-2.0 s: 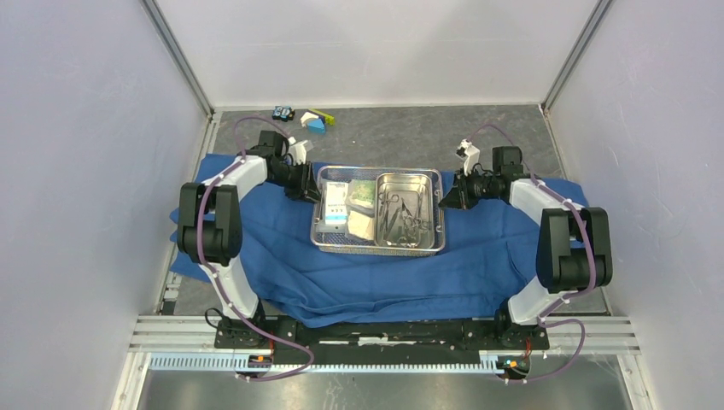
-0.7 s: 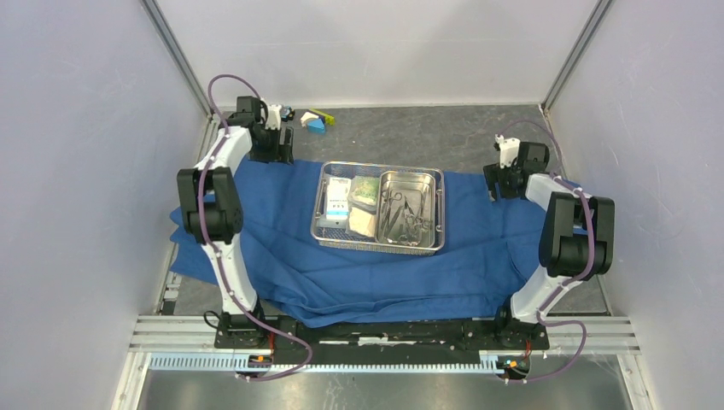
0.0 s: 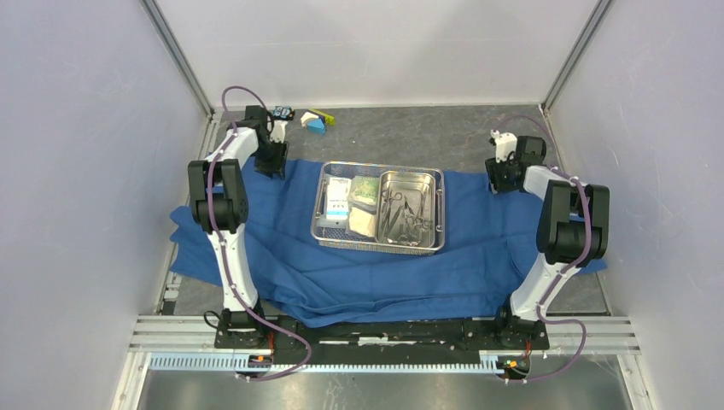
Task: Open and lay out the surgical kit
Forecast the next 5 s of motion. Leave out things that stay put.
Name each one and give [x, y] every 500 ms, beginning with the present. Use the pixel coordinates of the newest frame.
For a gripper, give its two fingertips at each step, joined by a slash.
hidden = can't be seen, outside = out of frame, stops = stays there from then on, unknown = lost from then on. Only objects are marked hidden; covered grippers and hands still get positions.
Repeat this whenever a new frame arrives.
blue surgical drape: [378, 240] [378, 240] [378, 239] [378, 238] [378, 238] [378, 236] [378, 231] [378, 220] [378, 207] [378, 194] [377, 190]
metal basket of surgical supplies: [378, 207] [378, 207] [378, 207] [378, 207] [378, 207] [378, 206] [378, 201] [377, 192] [376, 180] [375, 168] [374, 164]
robot's left gripper: [275, 177]/[286, 179] [279, 178]/[287, 180] [285, 182]/[302, 184] [277, 168]/[295, 170] [292, 183]/[306, 184] [301, 184]/[301, 184] [299, 180]/[299, 180] [296, 173]/[296, 173] [296, 157]/[296, 157] [295, 153]/[295, 153] [295, 150]/[295, 150]
robot's right gripper: [492, 189]/[504, 185] [496, 185]/[496, 185] [496, 184]/[496, 184] [496, 184]/[496, 184] [496, 185]/[496, 185] [496, 184]/[496, 184] [495, 181]/[495, 181] [490, 165]/[490, 165] [486, 147]/[486, 147] [482, 139]/[482, 139] [480, 135]/[480, 135]

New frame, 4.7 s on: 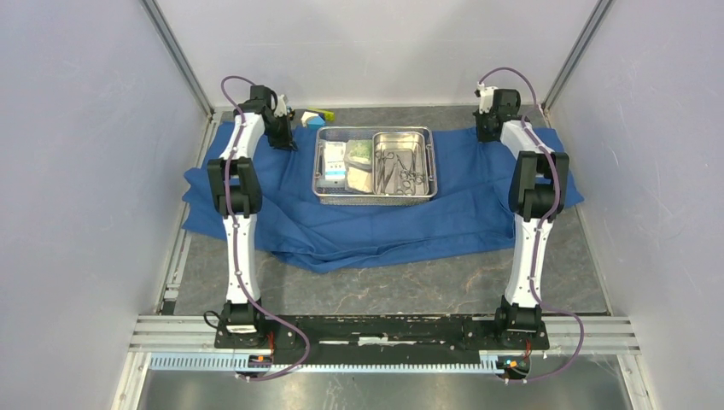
robot's left gripper: [295, 150]/[295, 150] [294, 149]/[294, 149] [294, 148]/[294, 148] [265, 148]/[283, 142] [250, 153]/[272, 144] [242, 162]/[265, 156] [238, 163]/[262, 159] [232, 164]/[256, 159] [229, 168]/[253, 162] [234, 175]/[258, 187] [250, 207]/[267, 230]
robot's right gripper: [482, 137]/[482, 137] [480, 134]/[480, 134] [479, 133]/[479, 133] [482, 135]/[501, 132] [488, 143]/[512, 140] [494, 150]/[518, 150] [502, 153]/[526, 152] [509, 157]/[535, 157] [509, 148]/[538, 146] [501, 193]/[527, 183] [500, 214]/[522, 203]

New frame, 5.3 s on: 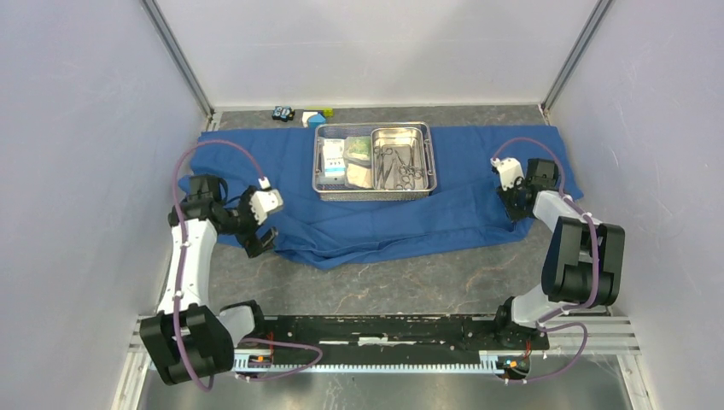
blue surgical drape: [377, 190] [374, 189] [371, 190] [371, 190] [371, 188] [371, 188] [371, 188] [371, 199] [374, 208] [379, 214] [382, 219]
robot's left gripper: [263, 217]/[275, 244] [302, 239]/[301, 272] [295, 247]/[294, 278] [278, 242]/[274, 273] [277, 248]/[268, 272] [271, 249]/[268, 259] [265, 253]/[265, 253] [252, 278]/[252, 278] [249, 284]/[249, 284] [244, 277]/[244, 277] [245, 285]/[245, 285]
robot's right gripper: [508, 214]/[513, 211] [530, 196]/[530, 196] [545, 200]/[545, 200] [543, 197]/[543, 197] [539, 190]/[539, 190] [538, 191]/[538, 191] [540, 193]/[540, 193] [546, 214]/[546, 214] [559, 246]/[559, 246] [564, 262]/[564, 262] [572, 283]/[573, 282]

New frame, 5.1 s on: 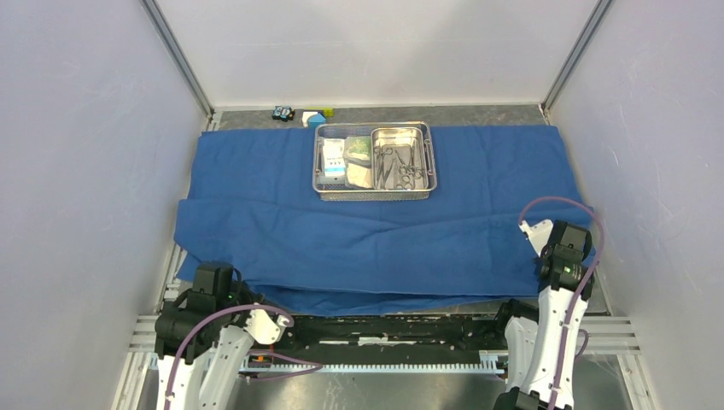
robot's left gripper: [245, 285]/[245, 285] [253, 269]/[242, 293] [265, 237]/[255, 273] [249, 178]/[268, 198] [250, 170]/[272, 165] [255, 160]/[274, 150] [254, 157]/[273, 145] [251, 151]/[269, 139] [249, 156]/[270, 146] [274, 156]/[298, 157] [273, 164]/[289, 165]
robot's right gripper: [575, 286]/[577, 284] [577, 279]/[605, 266] [574, 247]/[612, 230] [519, 200]/[549, 186] [487, 166]/[513, 157] [478, 155]/[504, 147] [480, 144]/[504, 137] [480, 141]/[502, 133] [476, 151]/[499, 145] [465, 156]/[487, 149] [467, 157]/[484, 152]

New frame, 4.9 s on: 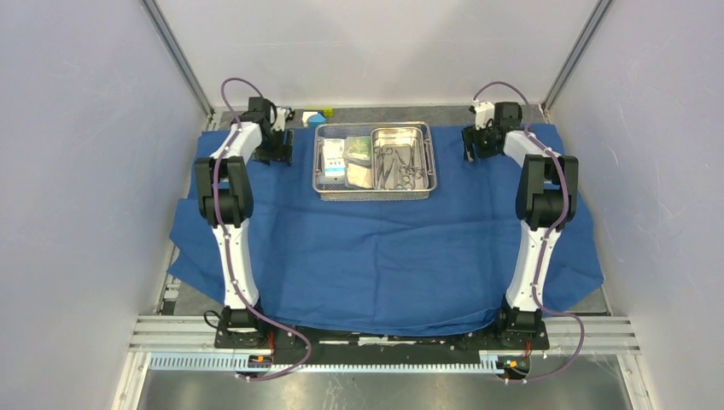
metal basket of surgical supplies: [374, 161] [374, 161] [375, 158] [376, 152] [376, 146] stops
blue and white block: [313, 118] [313, 118] [314, 116] [315, 112] [316, 108] stops
yellow-green stick: [320, 112] [320, 112] [319, 110] [316, 105] [314, 103] stops
robot's left gripper: [272, 164]/[292, 165] [282, 166]/[282, 166] [281, 164]/[281, 164] [282, 155]/[282, 155] [282, 148]/[282, 148] [282, 146]/[282, 146] [282, 145]/[282, 145] [282, 144]/[282, 144] [254, 149]/[267, 139] [237, 154]/[254, 140] [224, 156]/[246, 144]
robot's right gripper: [466, 158]/[485, 152] [472, 155]/[476, 153] [473, 153]/[473, 153] [472, 143]/[472, 143] [472, 138]/[472, 138] [471, 134]/[471, 134] [472, 133]/[472, 133] [472, 132]/[472, 132] [487, 138]/[509, 138] [493, 142]/[517, 143] [498, 131]/[527, 131]

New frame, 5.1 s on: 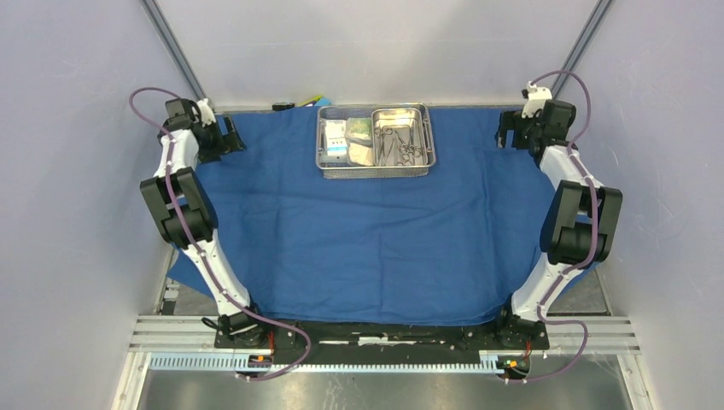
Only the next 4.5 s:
robot's left gripper: [222, 158]/[245, 149] [217, 194]/[245, 198] [225, 237]/[250, 249] [198, 240]/[226, 249] [207, 272]/[231, 288] [213, 292]/[232, 306] [193, 305]/[206, 311] [164, 305]/[182, 312] [203, 222]/[223, 230] [231, 175]/[251, 172]
robot's right gripper: [497, 136]/[527, 134] [497, 192]/[527, 179] [508, 246]/[534, 228] [526, 242]/[554, 227] [530, 252]/[558, 237] [525, 259]/[552, 244] [525, 260]/[552, 245] [529, 257]/[558, 241] [521, 219]/[552, 204] [488, 182]/[516, 170]

